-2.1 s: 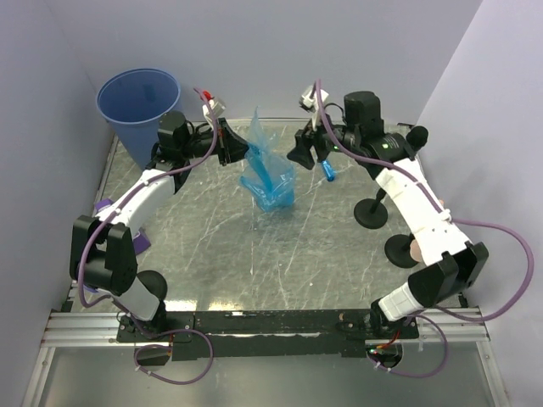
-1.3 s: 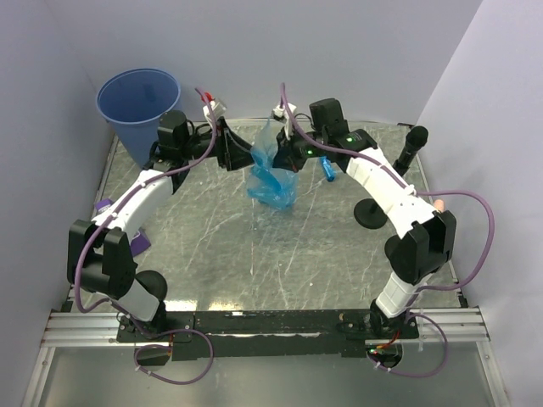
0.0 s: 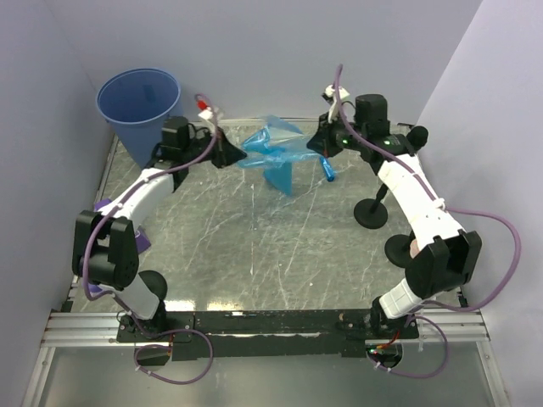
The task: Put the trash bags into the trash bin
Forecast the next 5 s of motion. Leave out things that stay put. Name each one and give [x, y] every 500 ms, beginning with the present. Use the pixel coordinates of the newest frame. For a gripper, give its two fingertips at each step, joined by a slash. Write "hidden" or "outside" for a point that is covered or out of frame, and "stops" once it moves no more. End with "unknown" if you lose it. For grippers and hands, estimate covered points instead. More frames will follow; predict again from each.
translucent blue trash bag: [277, 153] [277, 166] [268, 185] [260, 188] [259, 183] [268, 174] [274, 167] [278, 165] [277, 167] [264, 180] [268, 179]
robot's left gripper: [247, 156]/[247, 156] [244, 156]/[244, 156] [251, 157]/[251, 157] [249, 155]/[249, 155] [243, 152]/[243, 152] [233, 152]/[233, 152] [229, 150]/[229, 150] [227, 150]/[227, 150] [224, 156]/[233, 164] [233, 132]/[241, 155] [242, 140]/[246, 162]
robot's right gripper: [307, 145]/[307, 145] [306, 159]/[310, 157] [289, 171]/[299, 161] [265, 183]/[272, 170] [278, 172]/[278, 172] [307, 162]/[307, 162] [328, 153]/[328, 153] [337, 149]/[337, 149] [332, 145]/[332, 145] [298, 152]/[298, 152] [292, 150]/[292, 150]

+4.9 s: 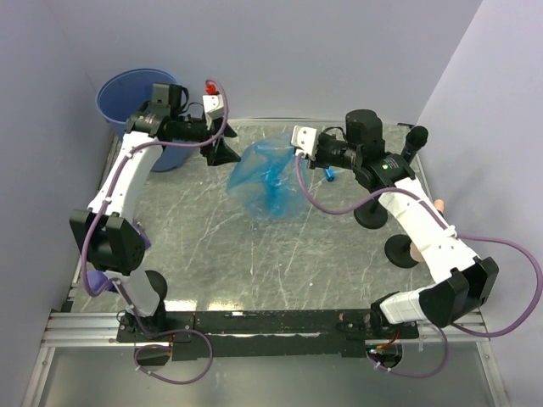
translucent blue trash bag: [268, 178] [266, 181] [268, 184] [265, 180] [263, 168] [252, 171] [246, 171] [244, 172] [241, 175] [244, 164] [251, 47]
robot's left gripper: [237, 136]/[241, 159] [251, 144]/[250, 167] [251, 184]/[250, 191] [244, 177]/[244, 177] [233, 157]/[233, 157] [230, 153]/[230, 153] [230, 148]/[230, 148] [226, 150]/[226, 150] [222, 151]/[222, 151] [219, 155]/[219, 155] [210, 26]/[210, 26]
robot's right gripper: [295, 148]/[295, 148] [288, 153]/[288, 153] [287, 150]/[287, 150] [298, 138]/[298, 138] [307, 122]/[307, 122] [302, 145]/[323, 129] [284, 196]/[301, 191] [271, 173]/[284, 175] [271, 192]/[276, 194] [286, 160]/[286, 160] [313, 14]/[313, 14]

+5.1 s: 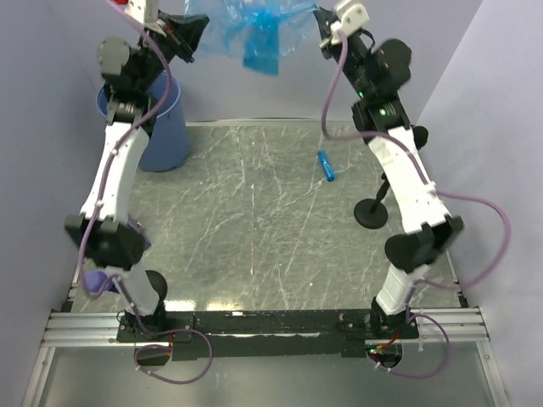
translucent blue trash bag: [253, 25] [275, 216] [275, 165] [265, 26] [279, 106] [281, 144] [280, 47] [278, 160] [286, 163] [288, 165] [285, 197]
robot's left gripper: [209, 17]/[209, 17] [234, 228]/[234, 228] [242, 138]/[242, 138] [219, 22]/[219, 22] [239, 200]/[239, 200] [239, 131]/[239, 131] [217, 22]/[217, 22] [235, 210]/[235, 210] [245, 143]/[245, 143] [210, 17]/[210, 17] [232, 228]/[232, 228]
robot's right gripper: [314, 6]/[314, 6] [328, 228]/[328, 228] [319, 111]/[319, 111] [323, 12]/[323, 12] [327, 200]/[327, 200] [319, 116]/[319, 116] [332, 5]/[332, 5] [331, 222]/[331, 222] [329, 123]/[329, 123] [348, 0]/[348, 0] [328, 227]/[328, 227]

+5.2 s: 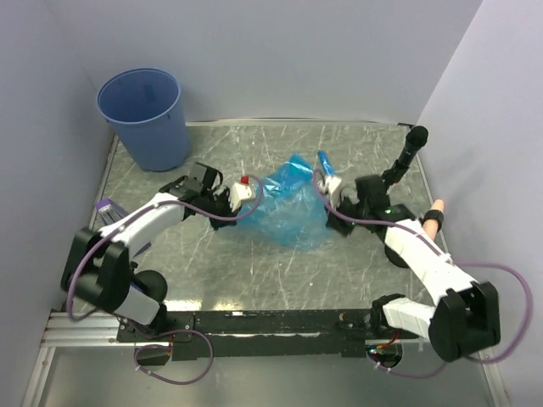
translucent blue trash bag: [284, 207] [284, 163] [267, 44] [272, 142] [277, 169] [269, 56] [274, 163] [277, 207] [276, 146] [277, 65] [274, 165]
robot's left gripper: [236, 223]/[236, 223] [243, 136]/[243, 136] [206, 6]/[206, 6] [227, 234]/[227, 234] [241, 136]/[241, 136] [199, 24]/[199, 24] [230, 217]/[230, 217] [239, 205]/[239, 205] [232, 100]/[232, 100] [226, 48]/[226, 48] [234, 197]/[234, 197]
robot's right gripper: [326, 224]/[326, 224] [321, 115]/[321, 115] outside [326, 244]/[326, 244] [322, 124]/[322, 124] [320, 9]/[320, 9] [324, 228]/[324, 228] [322, 205]/[322, 205] [324, 109]/[324, 109] [315, 71]/[315, 71] [319, 207]/[319, 207]

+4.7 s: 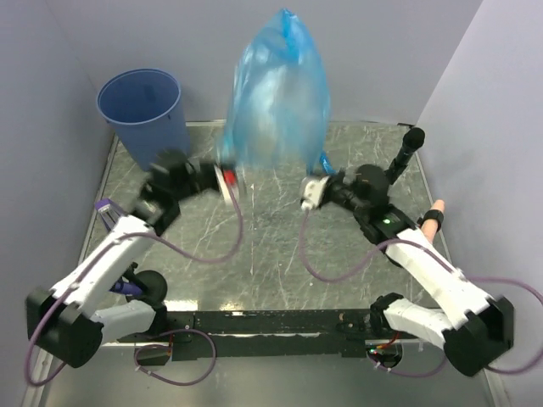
translucent blue trash bag: [277, 102] [273, 202] [286, 200] [298, 198] [307, 196] [317, 167] [335, 104] [341, 101] [327, 90] [315, 83] [312, 81]
blue plastic trash bin: [146, 119] [146, 119] [146, 119] [146, 119] [149, 121] [175, 137] [235, 169] [239, 180] stops
robot's left gripper: [238, 161]/[238, 161] [239, 151]/[240, 152] [218, 99]/[237, 129] [158, 73]/[180, 78] [162, 111]/[174, 114] [202, 139]/[202, 139] [247, 179]/[247, 179] [245, 160]/[251, 184] [266, 138]/[271, 158] [309, 142]/[309, 166] [330, 131]/[339, 145]
robot's right gripper: [307, 171]/[307, 171] [317, 167]/[317, 167] [338, 109]/[338, 109] [339, 121]/[339, 121] [338, 125]/[338, 125] [342, 87]/[342, 87] outside outside outside outside outside

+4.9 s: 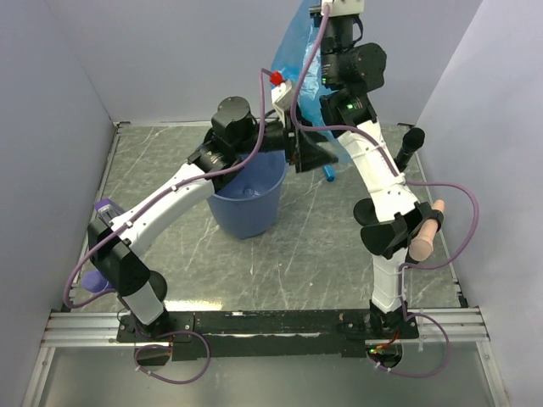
translucent blue trash bag: [312, 79] [312, 89] [256, 105] [225, 119] [224, 136] [225, 146] [232, 153] [239, 153] [237, 150] [235, 155] [235, 158]
robot's left gripper: [331, 138]/[338, 157] [298, 124]/[304, 129] [227, 107]/[227, 107] [192, 101]/[192, 101] [194, 118]/[194, 118] [193, 120]/[193, 120] [207, 118]/[207, 118] [218, 121]/[218, 121] [192, 115]/[192, 115] [198, 162]/[198, 162] [184, 171]/[193, 175]
robot's right gripper: outside outside [236, 11]/[236, 11] [227, 30]/[227, 30] [249, 90]/[249, 90] [258, 113]/[258, 113] [273, 105]/[273, 105] [286, 121]/[286, 121] [285, 111]/[285, 111] [282, 137]/[282, 137] [289, 160]/[299, 151]

